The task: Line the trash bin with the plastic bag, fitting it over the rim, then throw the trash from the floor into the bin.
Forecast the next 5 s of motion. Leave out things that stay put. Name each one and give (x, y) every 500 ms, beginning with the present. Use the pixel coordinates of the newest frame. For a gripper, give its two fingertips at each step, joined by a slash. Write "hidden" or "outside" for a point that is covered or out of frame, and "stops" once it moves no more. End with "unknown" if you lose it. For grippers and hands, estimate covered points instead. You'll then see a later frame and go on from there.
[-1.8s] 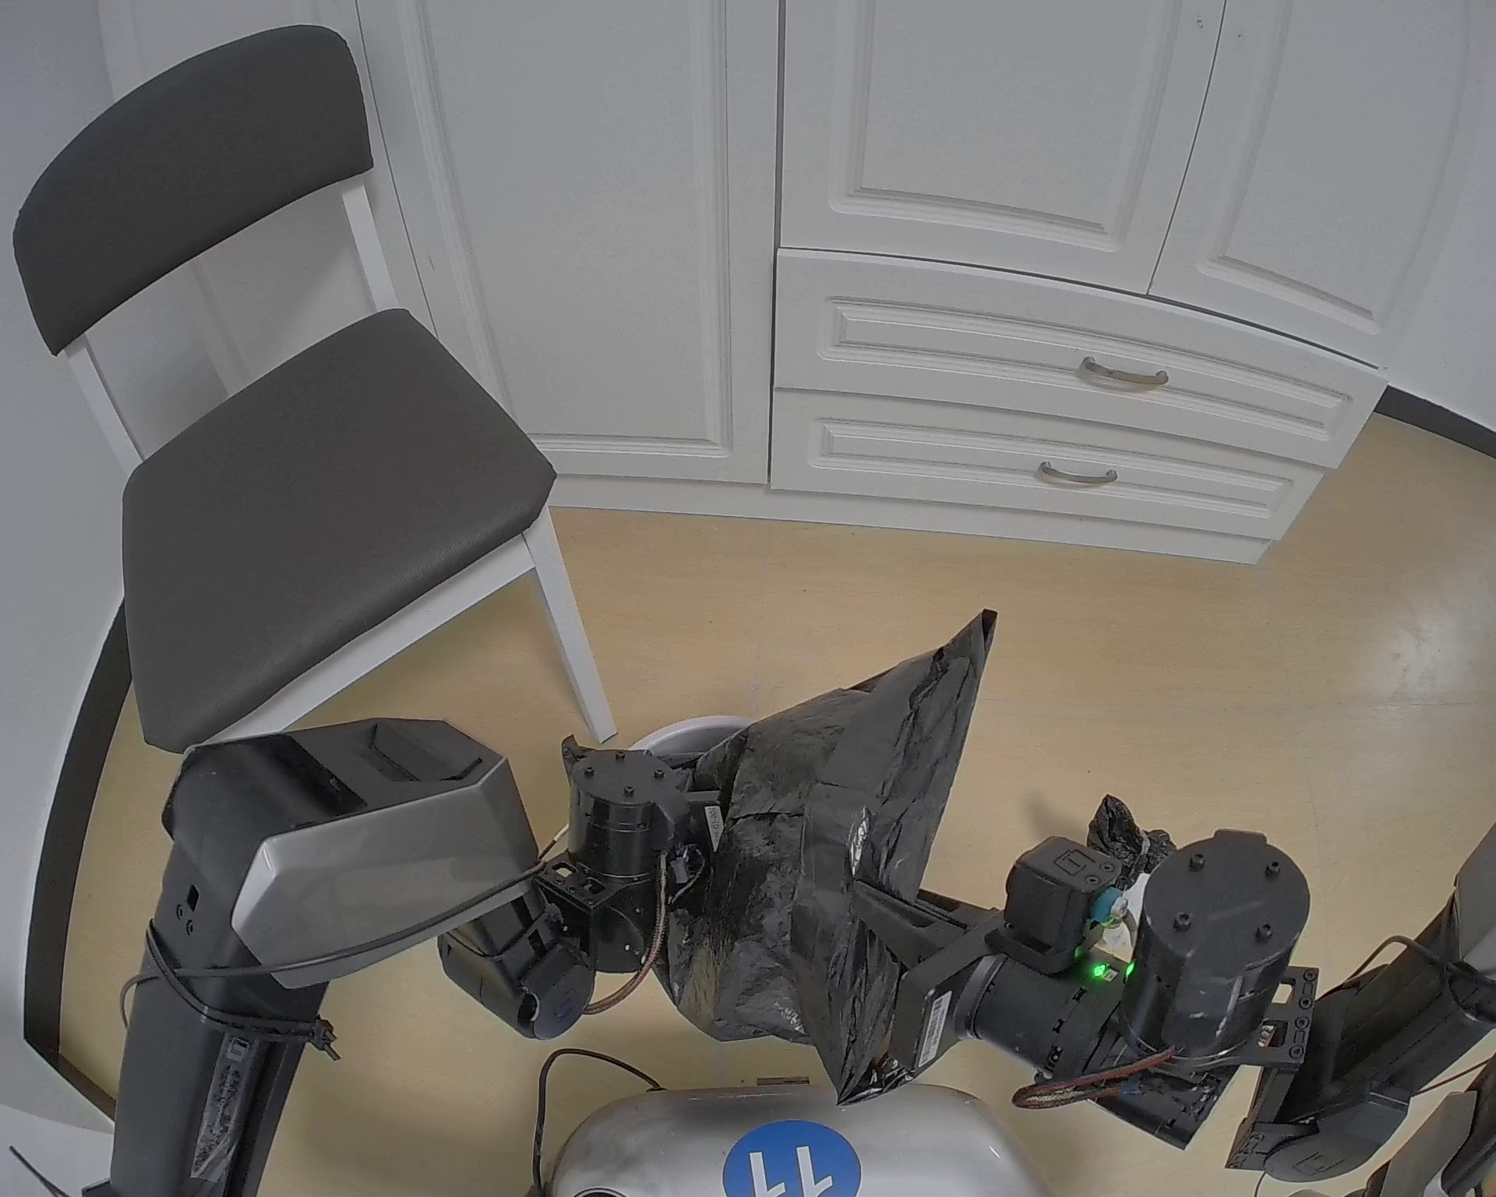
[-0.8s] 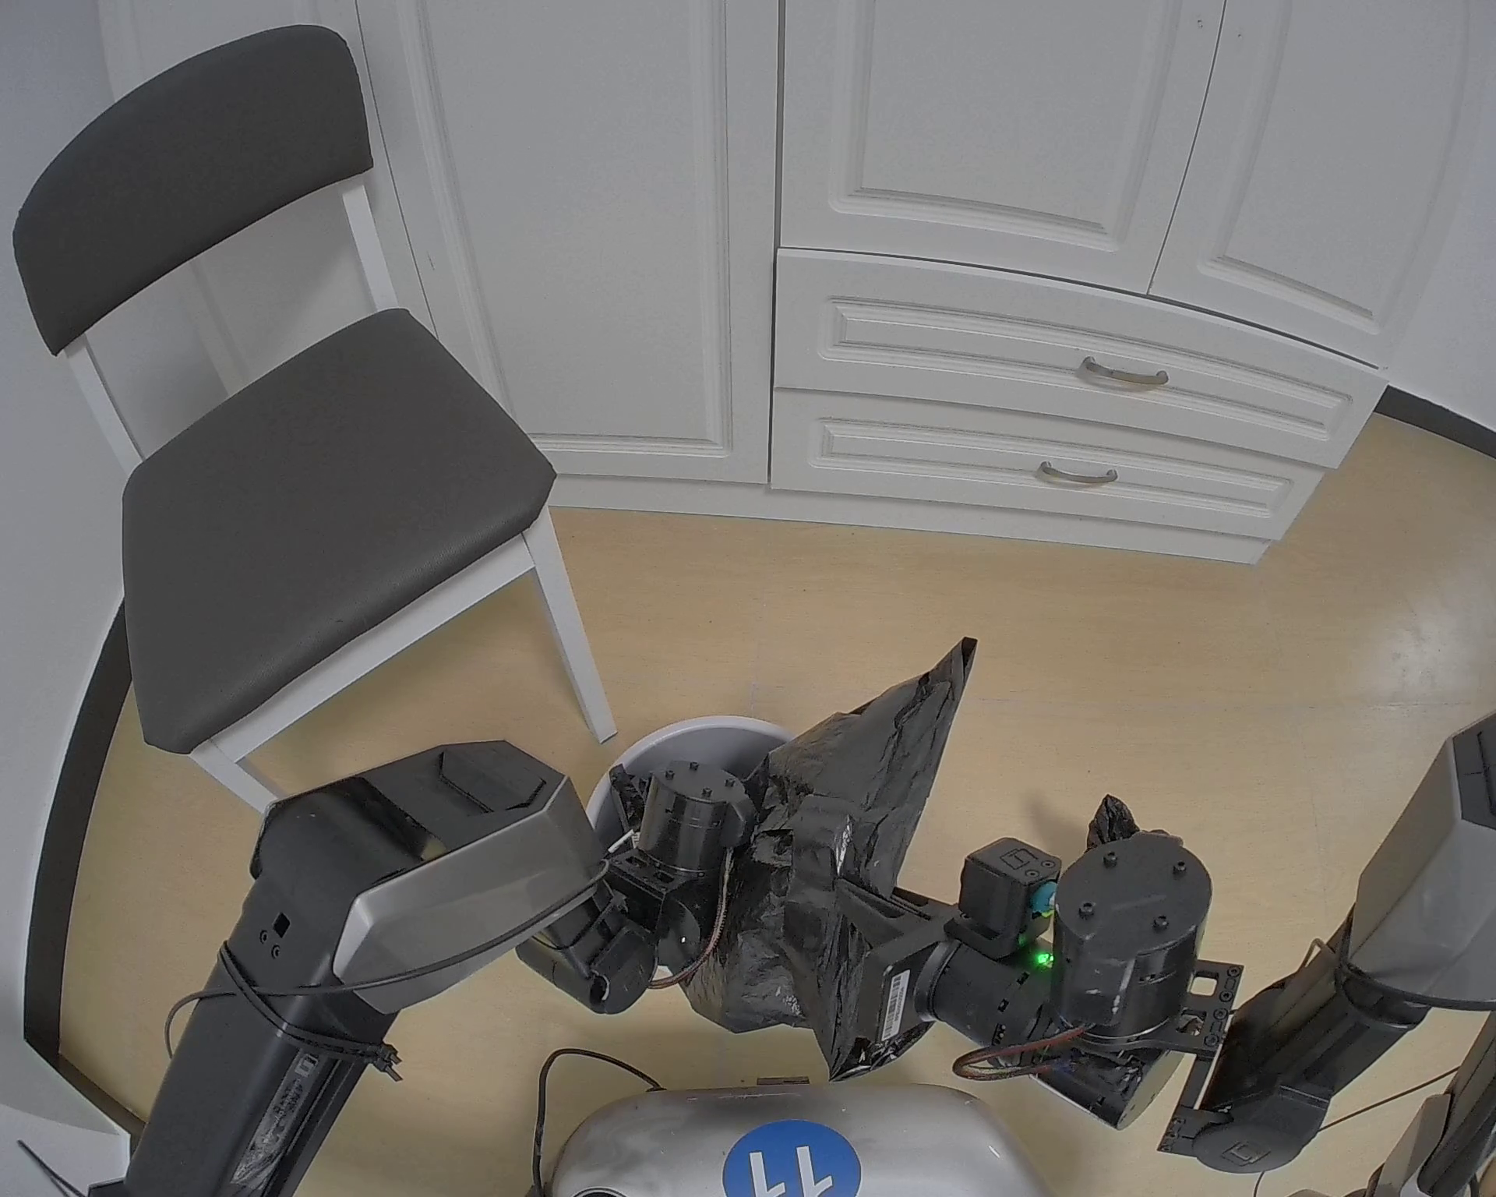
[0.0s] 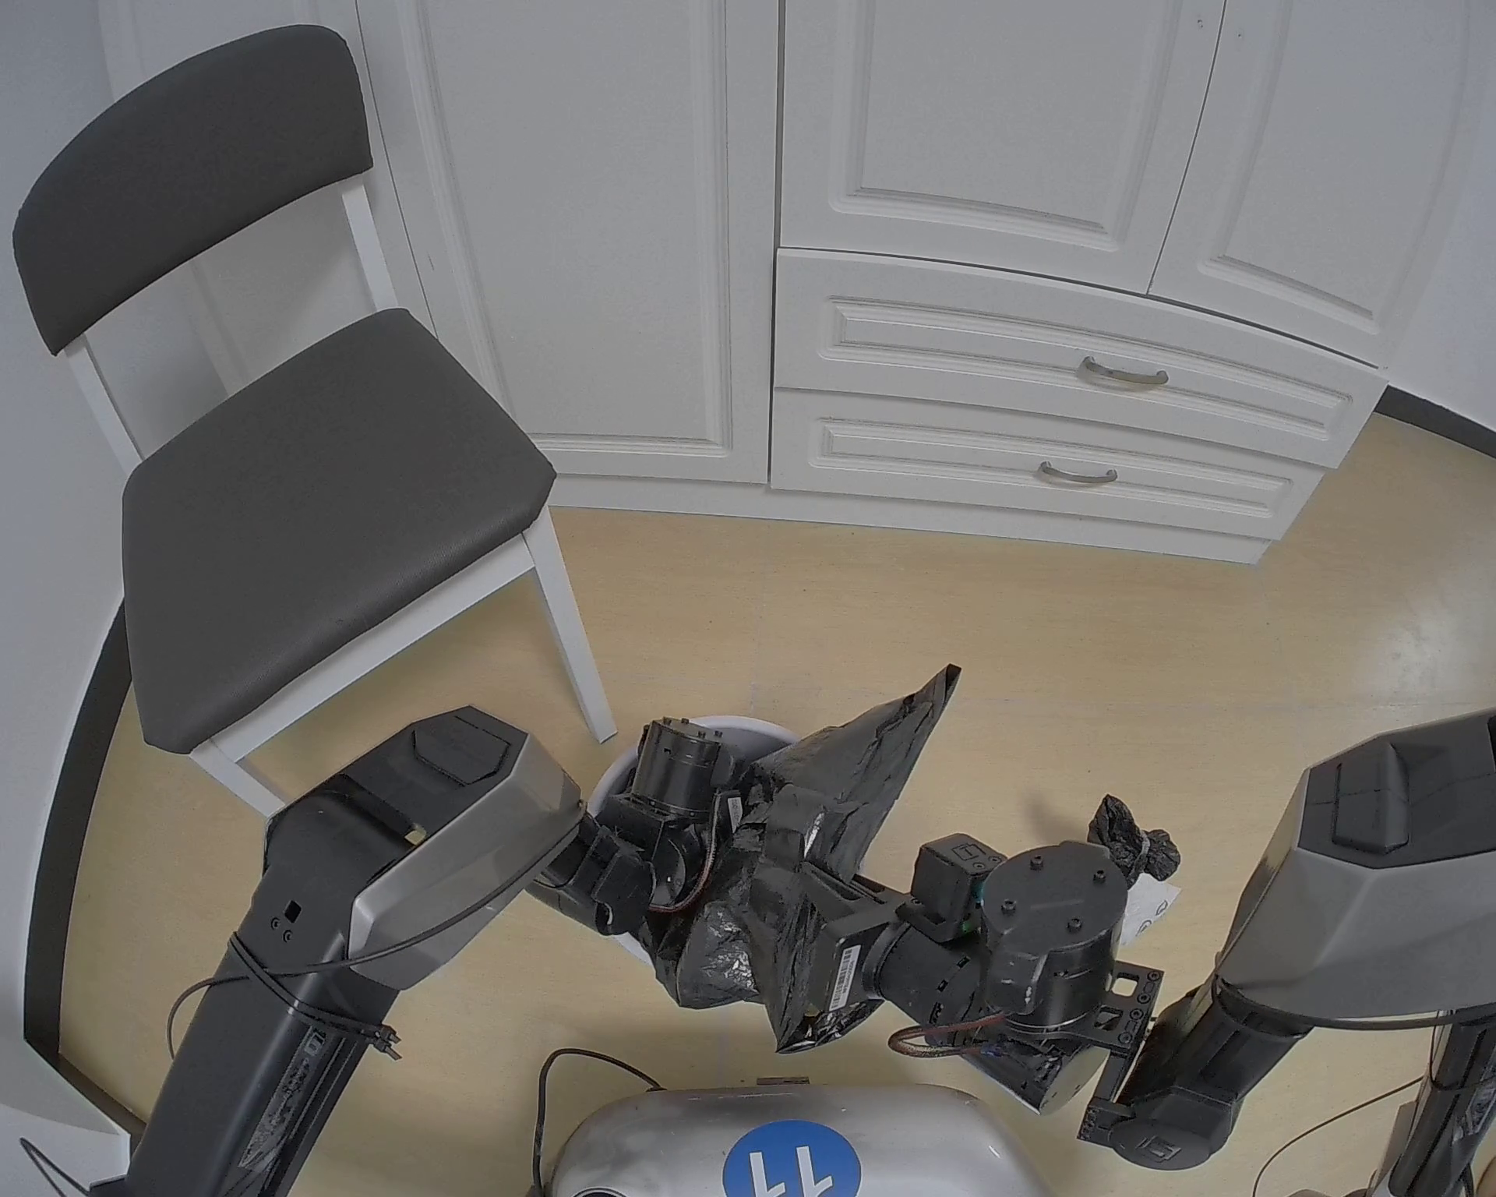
black plastic bag: (788, 851) (783, 846) (771, 841) (760, 836) (729, 818) (727, 802) (736, 802) (735, 800) (734, 805) (740, 807) (745, 821)
robot's left gripper: (699, 808)/(704, 807) (710, 820)/(715, 819) (686, 782)/(692, 781) (633, 755)/(639, 753) (597, 730)/(603, 728) (592, 730)/(599, 729) (599, 737)/(606, 736) (610, 750)/(617, 750) (616, 759)/(624, 759) (619, 767)/(626, 768) (627, 773)/(634, 774)
robot's right gripper: (808, 872)/(814, 870) (810, 861)/(817, 859) (810, 846)/(817, 844) (789, 819)/(796, 818) (719, 790)/(725, 790) (730, 767)/(736, 766) (762, 728)/(768, 727) (729, 792)/(734, 791) (722, 816)/(728, 815) (762, 765)/(769, 764) (740, 821)/(746, 820)

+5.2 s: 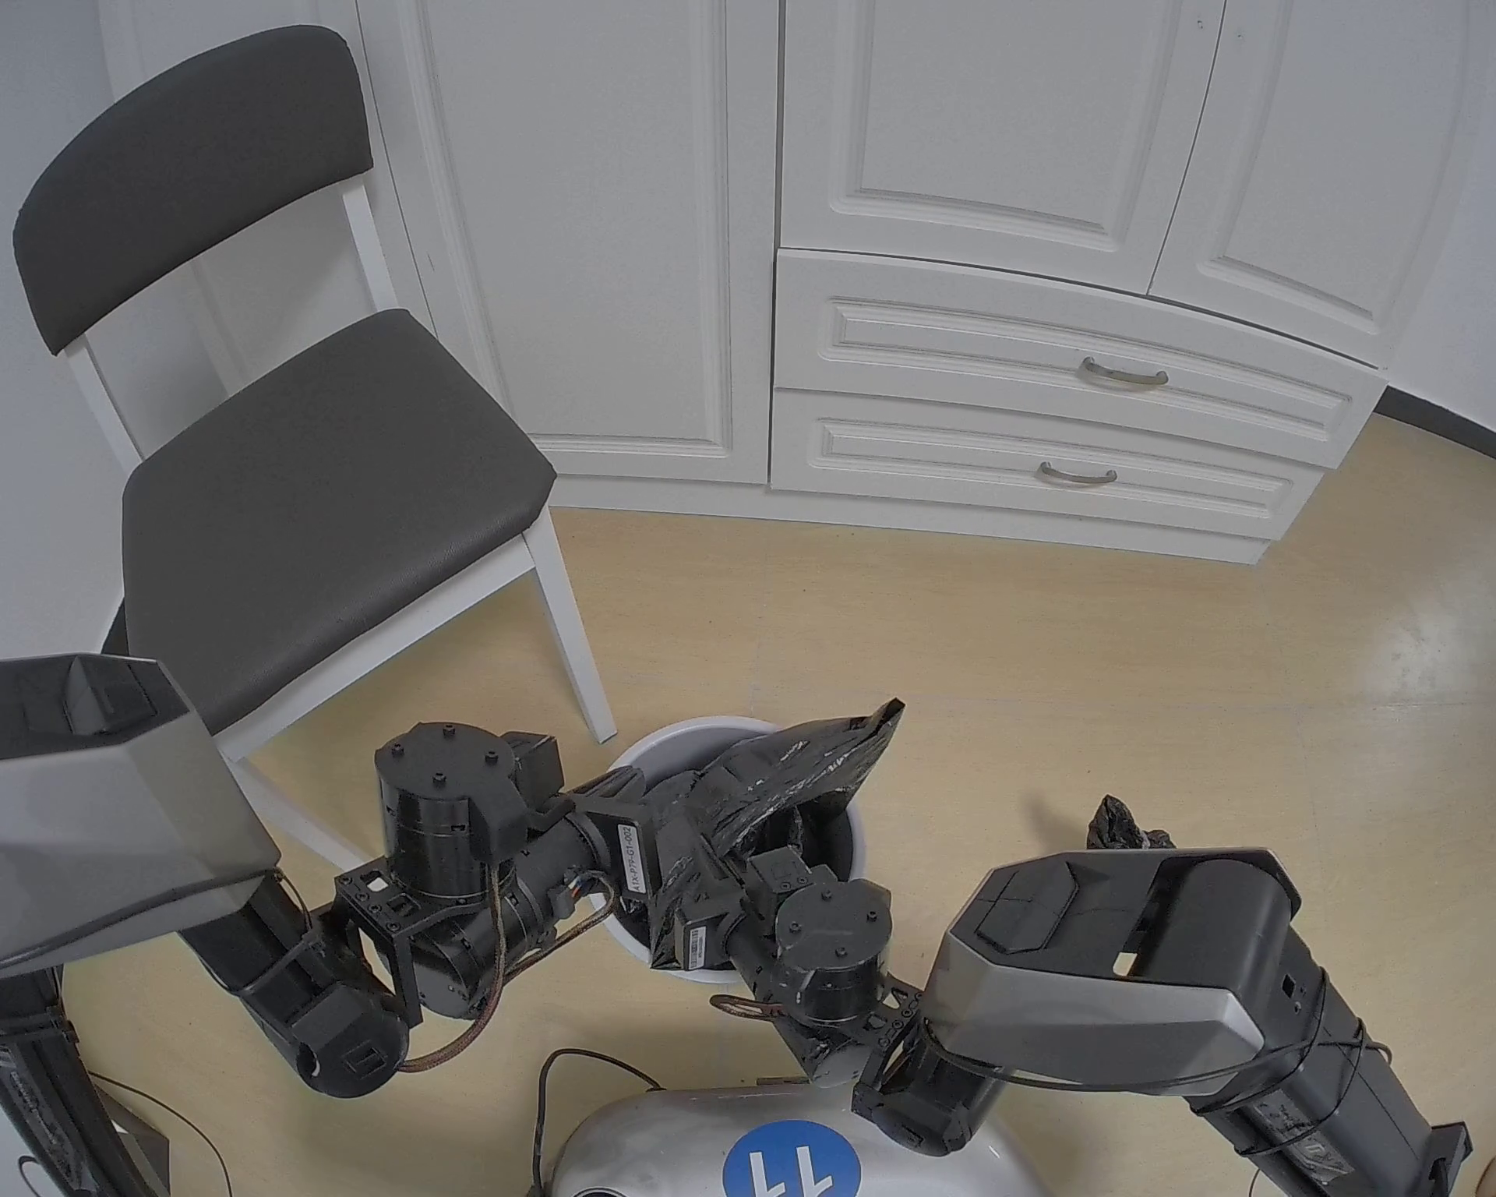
robot's left gripper: (630, 776)/(637, 777) (634, 780)/(641, 781) (632, 829)/(639, 831) (669, 882)/(676, 884) (658, 884)/(664, 886) (633, 867)/(640, 869) (644, 870)/(650, 872) (658, 863)/(664, 864) (639, 851)/(645, 852) (584, 838)/(699, 869) (602, 834)/(673, 848)
robot's right gripper: (706, 841)/(713, 839) (656, 859)/(774, 827) (677, 866)/(803, 826) (735, 869)/(857, 831) (720, 886)/(838, 854) (732, 888)/(850, 854) (748, 888)/(817, 870) (779, 881)/(785, 879) stops

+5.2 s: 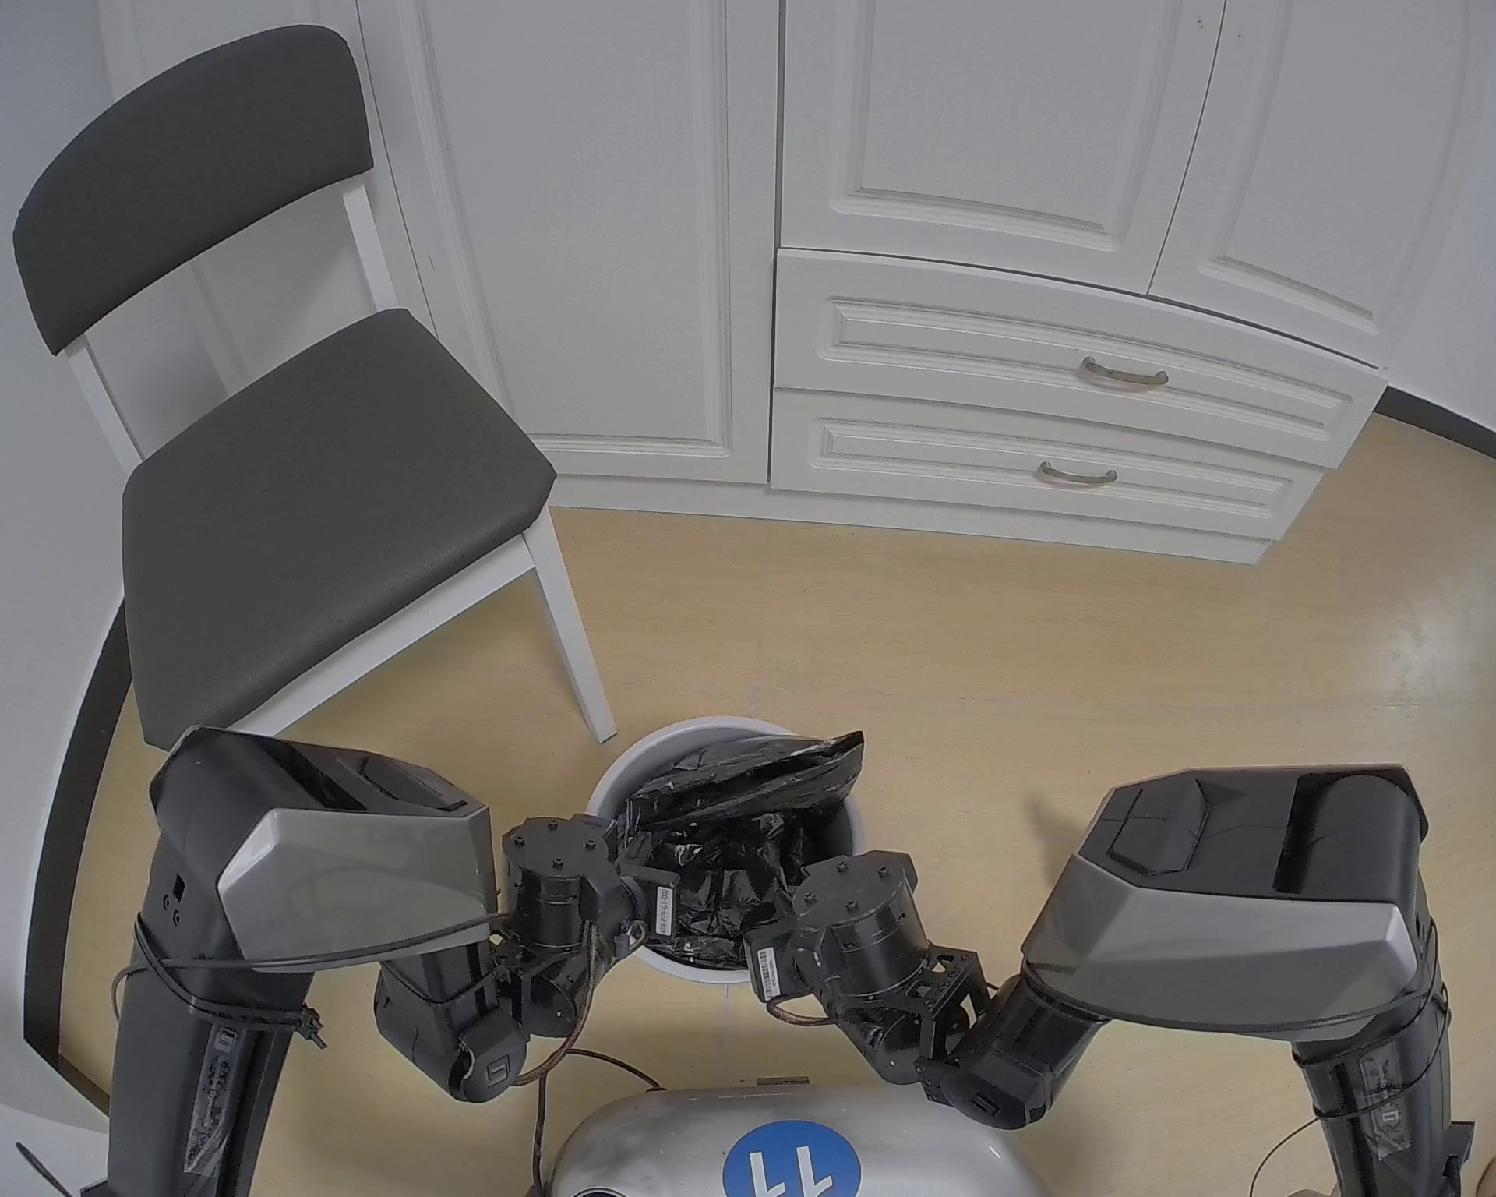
black plastic bag: (727, 842) (725, 850) (723, 858) (727, 865) stops
robot's left gripper: (634, 835)/(641, 836) (581, 844)/(587, 846) (577, 850)/(584, 852) (618, 851)/(625, 853) stops
robot's right gripper: (784, 895)/(790, 894) (850, 915)/(856, 912) (852, 904)/(858, 901) (731, 907)/(853, 855) (723, 889)/(800, 860) (751, 877)/(764, 871) (699, 920)/(815, 867) (698, 927)/(815, 870) (703, 921)/(817, 868) (691, 946)/(807, 884) (690, 936)/(803, 879)

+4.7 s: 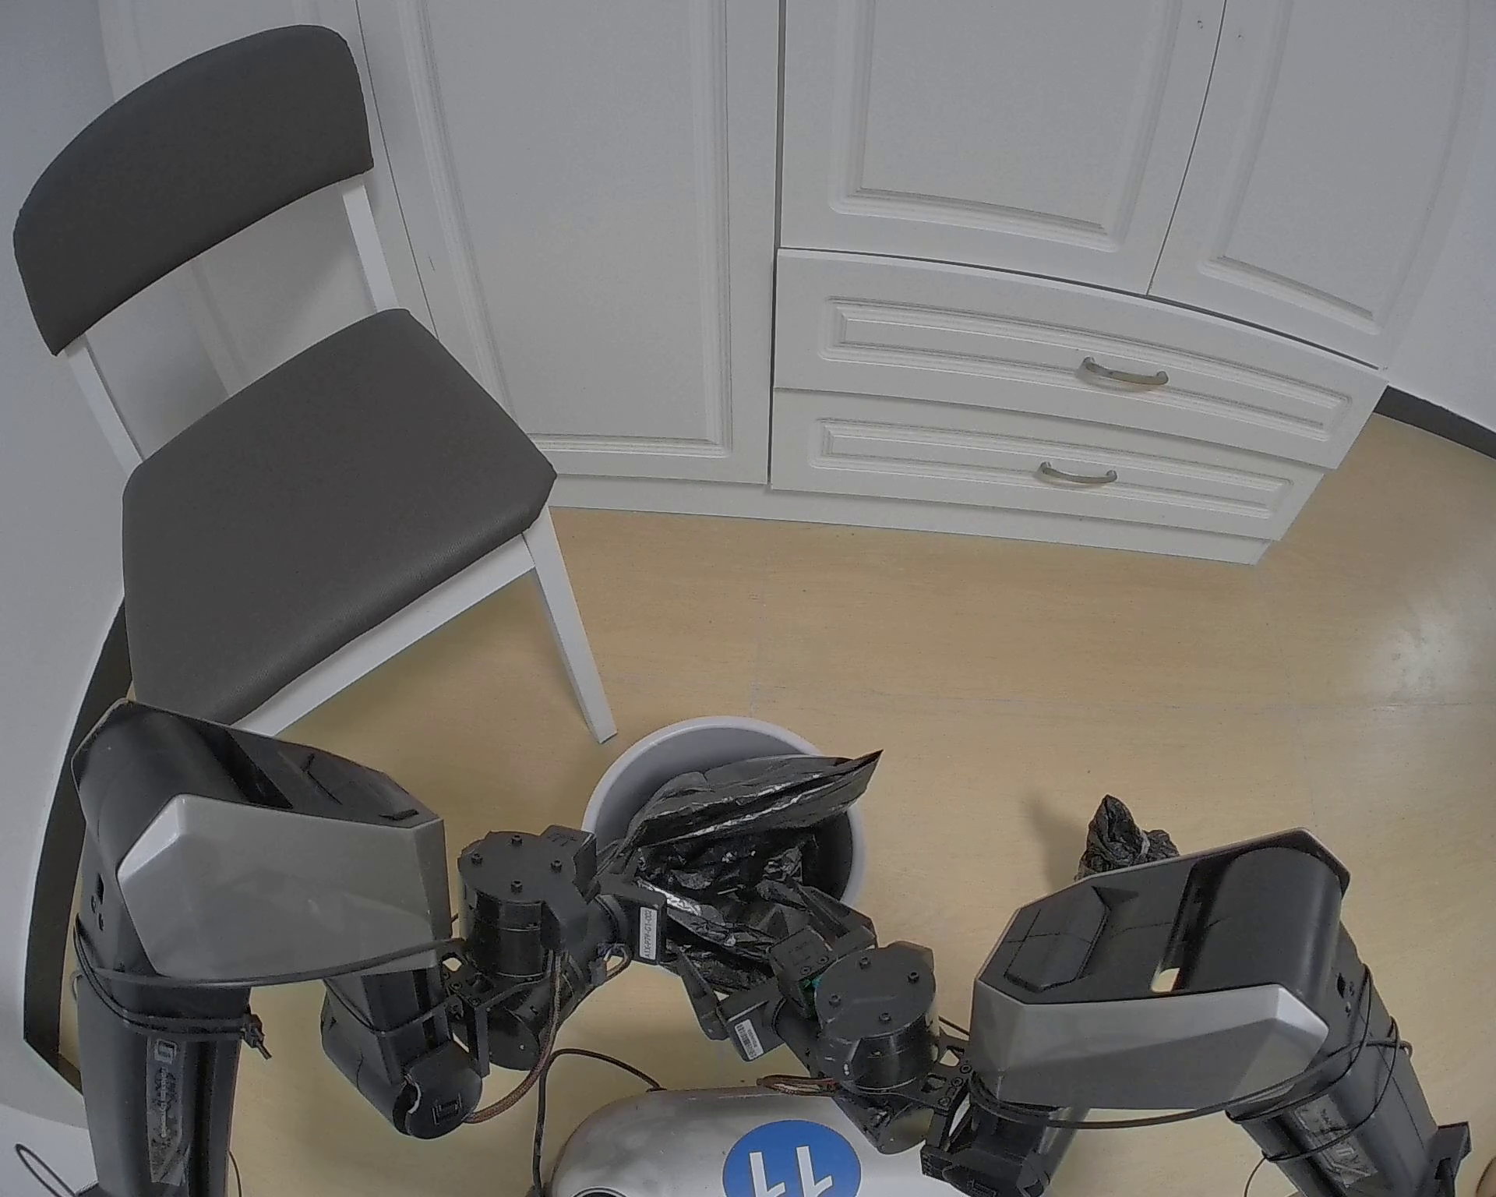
black plastic bag: (736, 874) (736, 870) (743, 867) (736, 858) (727, 846) (721, 846) (718, 847) (721, 849) (726, 852) (720, 872) (720, 894)
robot's left gripper: (624, 847)/(631, 849) (625, 848)/(631, 849) (631, 847)/(638, 848) (555, 818)/(681, 843) (513, 863)/(631, 919) (550, 870)/(665, 912) (606, 871)/(612, 872) (562, 867)/(568, 869) (553, 893)/(559, 896) (531, 905)/(538, 908) (561, 937)/(567, 941)
robot's right gripper: (688, 957)/(802, 894) (700, 913)/(810, 862) (757, 886)/(763, 883) (760, 887)/(766, 884) (758, 858)/(765, 855) (747, 855)/(753, 852) (764, 860)/(771, 858) (859, 866)/(865, 863) (901, 893)/(907, 889) (905, 925)/(911, 921) (855, 980)/(860, 976)

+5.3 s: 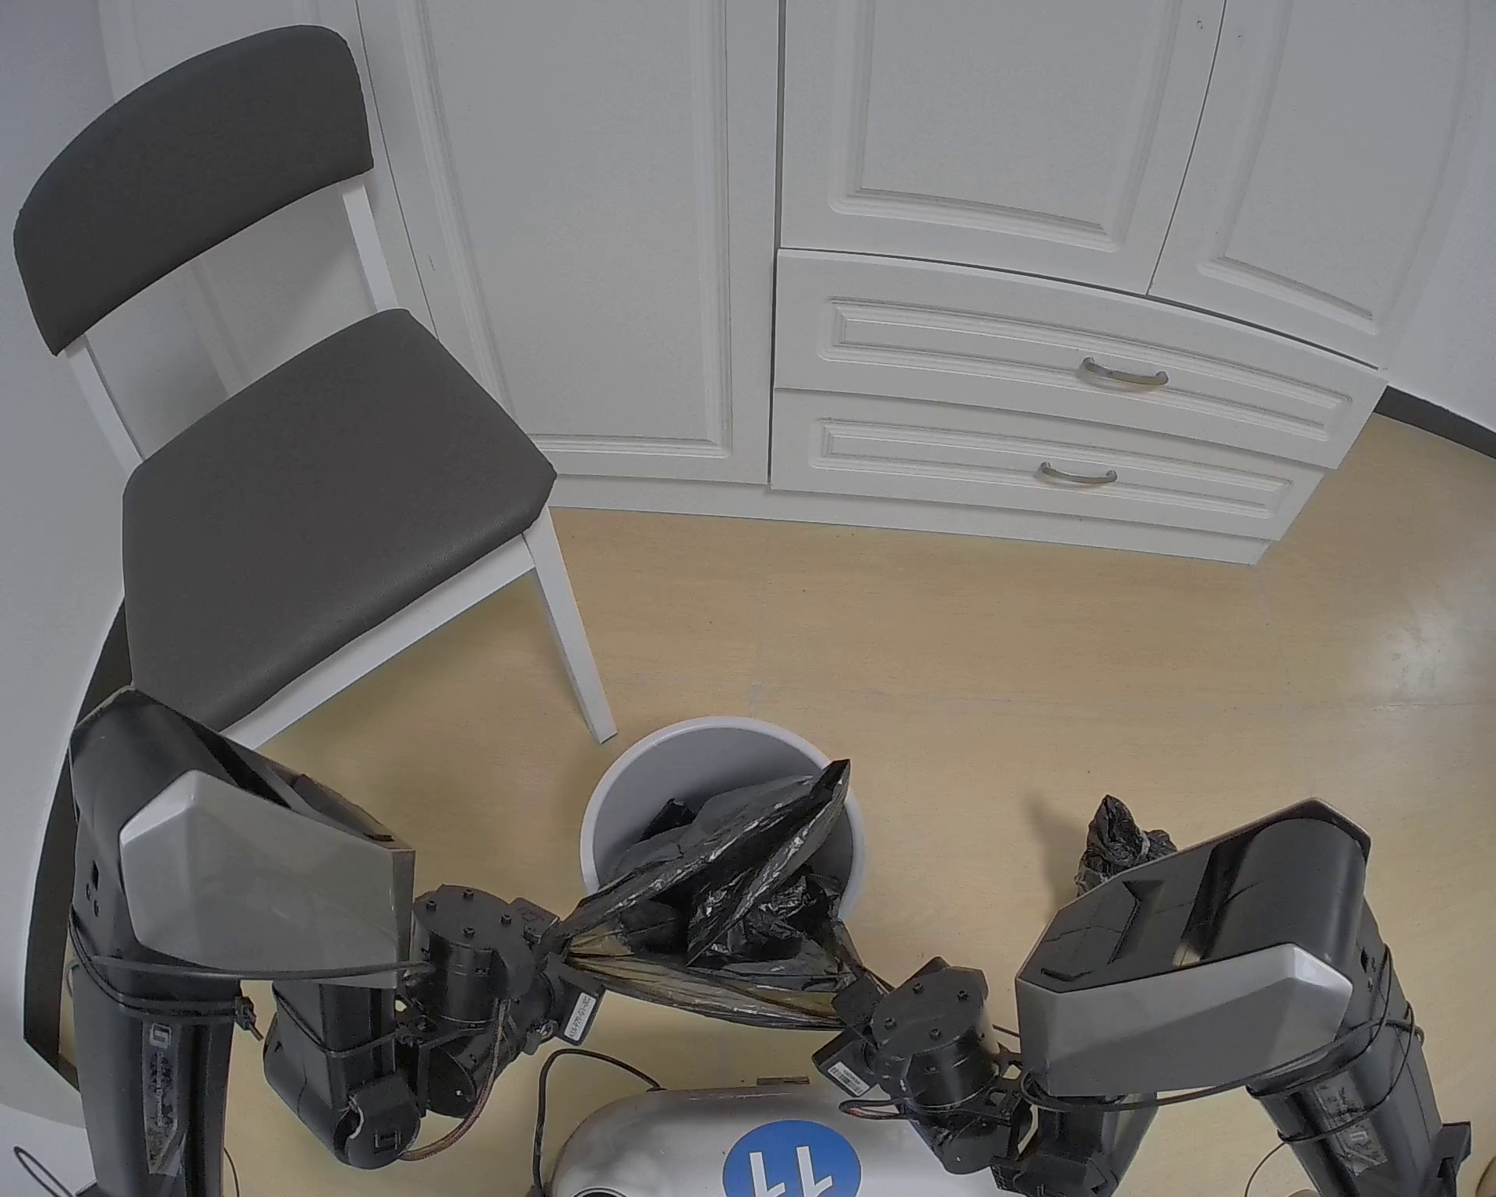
robot's left gripper: (558, 931)/(564, 934) (530, 920)/(537, 923) (546, 922)/(552, 925) (549, 920)/(556, 923) (549, 919)/(555, 922) (551, 919)/(557, 922) (552, 918)/(558, 922) (552, 917)/(558, 920) (552, 917)/(558, 920) (550, 918)/(556, 921) (538, 924)/(544, 927)
robot's right gripper: (850, 974)/(855, 969) (857, 959)/(867, 952) (815, 989)/(917, 907) (766, 926)/(887, 861) (723, 899)/(855, 848) (690, 896)/(823, 893) (682, 849)/(807, 866) (696, 855)/(820, 868) (714, 832)/(798, 848) (840, 819)/(847, 819) (918, 803)/(924, 803)

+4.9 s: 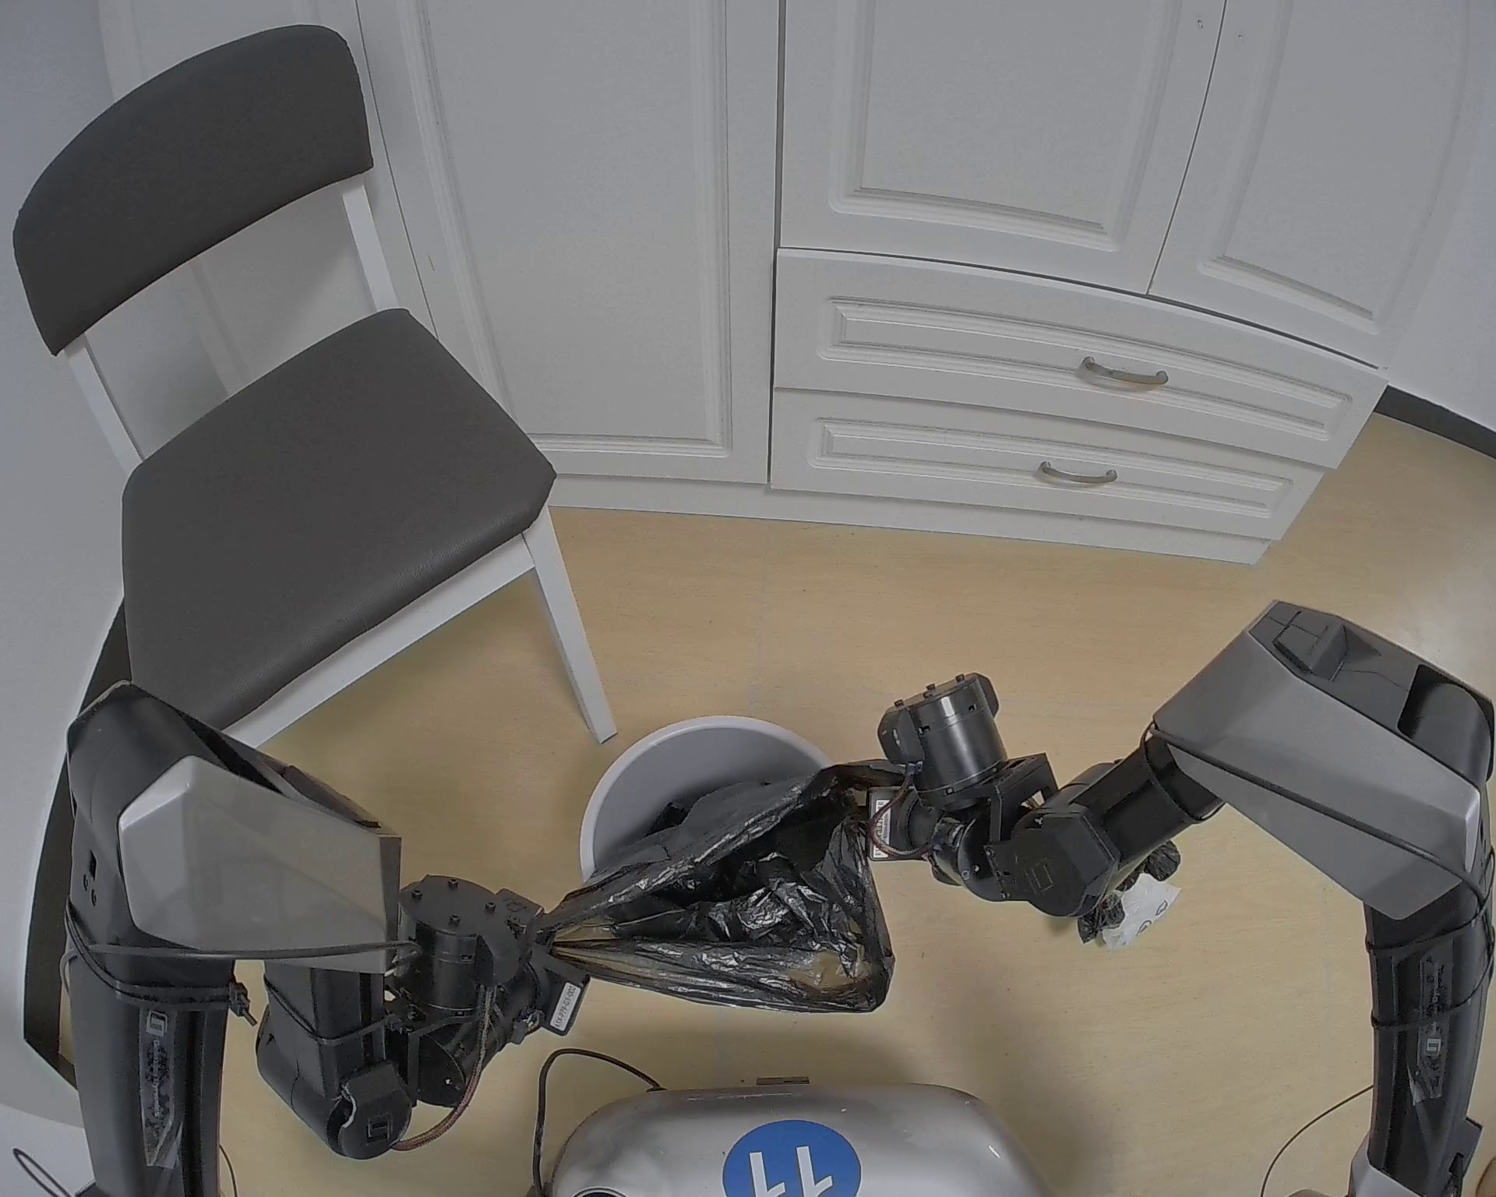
robot's left gripper: (541, 924)/(547, 927) (530, 923)/(536, 926) (533, 927)/(539, 930) (533, 925)/(539, 929) (541, 928)/(547, 932) (491, 899)/(601, 958) (490, 891)/(600, 951) (487, 883)/(598, 941) (491, 871)/(604, 929) (561, 863)/(677, 913) (651, 809)/(675, 818)
robot's right gripper: (911, 807)/(917, 807) (920, 778)/(926, 777) (924, 841)/(930, 838) (900, 853)/(971, 810) (904, 876)/(1011, 799) (885, 874)/(999, 807) (833, 898)/(959, 872) (867, 873)/(985, 851) (877, 812)/(992, 804) (858, 814)/(973, 809) (861, 807)/(978, 802)

